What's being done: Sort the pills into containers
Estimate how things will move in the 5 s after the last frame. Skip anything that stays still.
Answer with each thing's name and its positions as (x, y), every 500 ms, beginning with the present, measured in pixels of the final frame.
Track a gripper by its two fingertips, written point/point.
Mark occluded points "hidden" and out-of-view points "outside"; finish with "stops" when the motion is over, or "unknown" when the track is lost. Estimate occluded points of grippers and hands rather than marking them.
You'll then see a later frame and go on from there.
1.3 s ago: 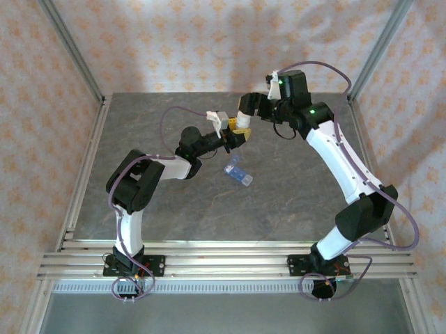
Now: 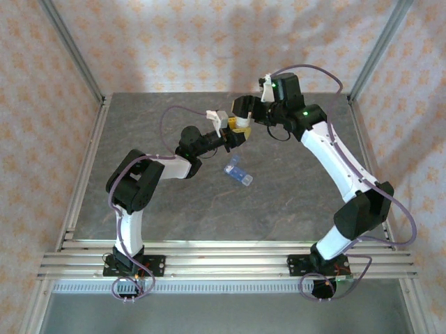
robot's right gripper: (234, 108)/(249, 113) (234, 113)/(249, 117) (236, 116)/(253, 120) (230, 99)/(247, 102) (230, 110)/(246, 112) (229, 96)/(246, 98) (226, 112)/(241, 114) (233, 99)/(249, 102) (238, 112)/(255, 115) (239, 114)/(252, 117) (241, 115)/(249, 116)

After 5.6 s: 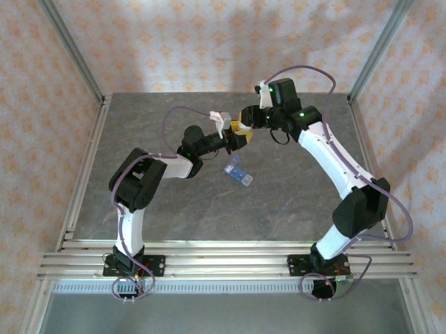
robot's right gripper: (243, 117)/(250, 117) (240, 123)/(247, 124) (241, 122)/(249, 124) (238, 119)/(254, 122) (240, 115)/(260, 118) (247, 109)/(264, 113) (237, 109)/(252, 114) (238, 107)/(254, 111) (234, 109)/(251, 112) stops

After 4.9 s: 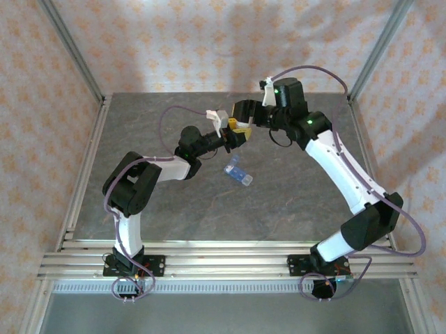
white pill bottle: (243, 120) (243, 118) (243, 119) (243, 120) (244, 120) (244, 122) (245, 123) (245, 124) stops
robot's left gripper: (246, 122)/(250, 128) (245, 121)/(249, 128) (245, 121)/(249, 128) (245, 122)/(250, 129) (246, 122)/(250, 129) (245, 123)/(249, 129) (247, 125)/(250, 132) (247, 126)/(251, 132) (246, 132)/(250, 138) (246, 132)/(250, 138) (245, 128)/(249, 135)
robot's right gripper: (235, 111)/(251, 113) (230, 120)/(247, 121) (238, 109)/(256, 110) (238, 110)/(256, 112) (238, 113)/(249, 115) (240, 113)/(248, 114) (242, 116)/(249, 114) (241, 119)/(248, 118) (240, 125)/(248, 123) (239, 126)/(250, 125) (237, 131)/(256, 129)

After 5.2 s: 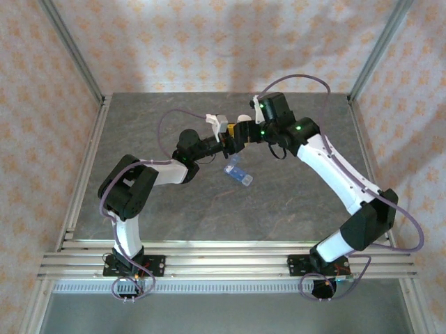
robot's right gripper: (238, 132)/(257, 129) (249, 123)/(268, 122) (239, 112)/(254, 112) (239, 113)/(252, 113) (241, 113)/(248, 112) (238, 116)/(245, 116) (237, 120)/(245, 121) (235, 112)/(251, 116) (244, 108)/(261, 110) (240, 116)/(253, 116) (241, 115)/(249, 115)

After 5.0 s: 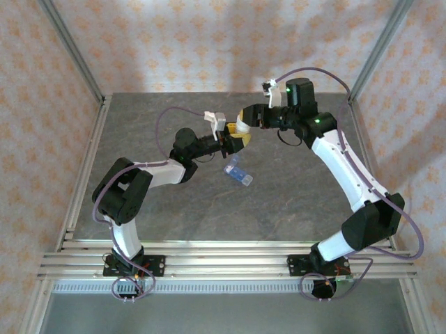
robot's right gripper: (241, 115)/(249, 115) (239, 115)/(246, 115) (236, 116)/(251, 116) (237, 114)/(253, 115) (238, 115)/(254, 117) (236, 117)/(251, 118) (236, 118)/(251, 119) (236, 118)/(252, 119) (236, 118)/(252, 119) (232, 121)/(247, 122) (226, 121)/(241, 120)

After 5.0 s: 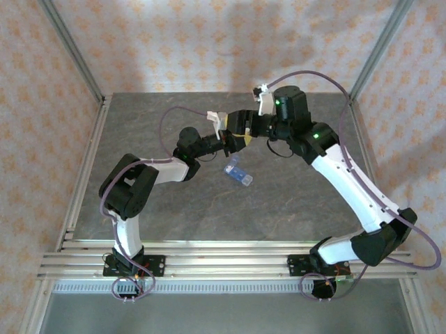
robot's right gripper: (227, 120)/(241, 120) (246, 110)/(263, 112) (241, 114)/(257, 117) (238, 112)/(253, 115) (234, 113)/(250, 115) (232, 115)/(247, 118) (225, 116)/(240, 119) (241, 98)/(256, 100) (235, 110)/(250, 110) (236, 113)/(246, 113) (239, 114)/(244, 114)

